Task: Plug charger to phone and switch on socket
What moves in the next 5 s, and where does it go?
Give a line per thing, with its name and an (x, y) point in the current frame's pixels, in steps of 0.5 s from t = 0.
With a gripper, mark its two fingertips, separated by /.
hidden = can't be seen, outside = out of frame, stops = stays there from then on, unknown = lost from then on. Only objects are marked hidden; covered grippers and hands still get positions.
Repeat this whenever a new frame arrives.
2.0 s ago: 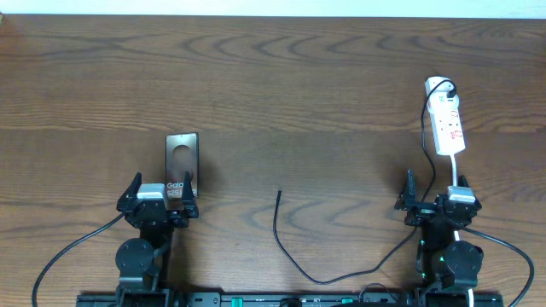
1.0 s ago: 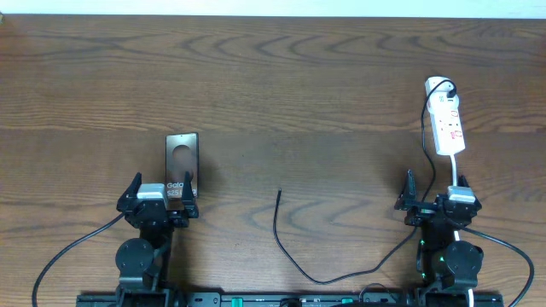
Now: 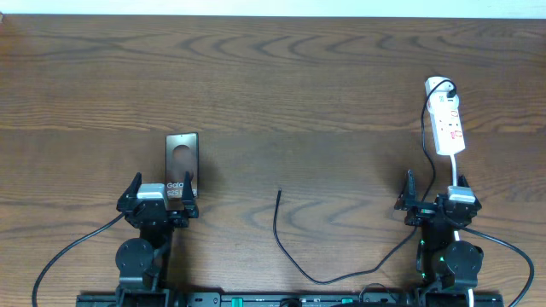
robot's left gripper: (142, 174)/(187, 175) (142, 174)/(187, 175) (142, 174)/(187, 175) (143, 174)/(187, 174) (140, 164)/(185, 165) (139, 129)/(185, 130) (152, 133)/(194, 134) (155, 138)/(197, 140) (159, 150)/(200, 150) (163, 164)/(202, 164) (165, 171)/(203, 170)

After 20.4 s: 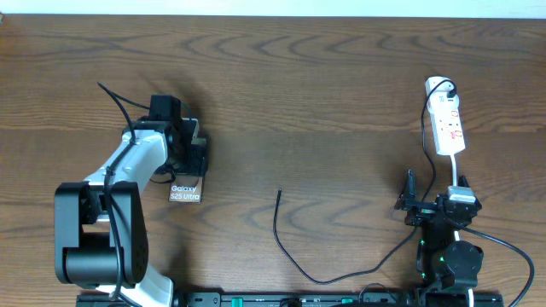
robot's left gripper: (177, 166)/(203, 168) (179, 160)/(205, 162) (177, 158)/(203, 160) (178, 166)/(204, 168) (175, 168)/(207, 171) (172, 168)/(209, 172) (172, 170)/(208, 174) (171, 171)/(207, 174) (170, 171)/(206, 175) (174, 171)/(211, 176) (174, 171)/(211, 176)

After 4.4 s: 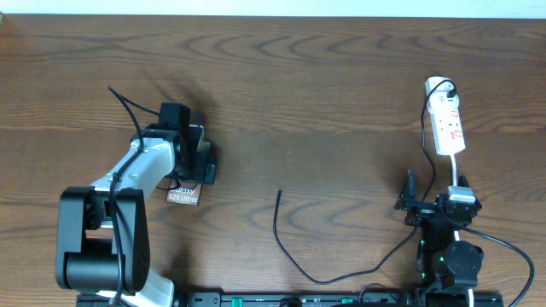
Galaxy smartphone: (189, 172) (189, 172) (190, 172) (191, 172) (191, 172) (191, 172) (191, 172) (191, 172) (191, 172) (191, 172) (208, 168)

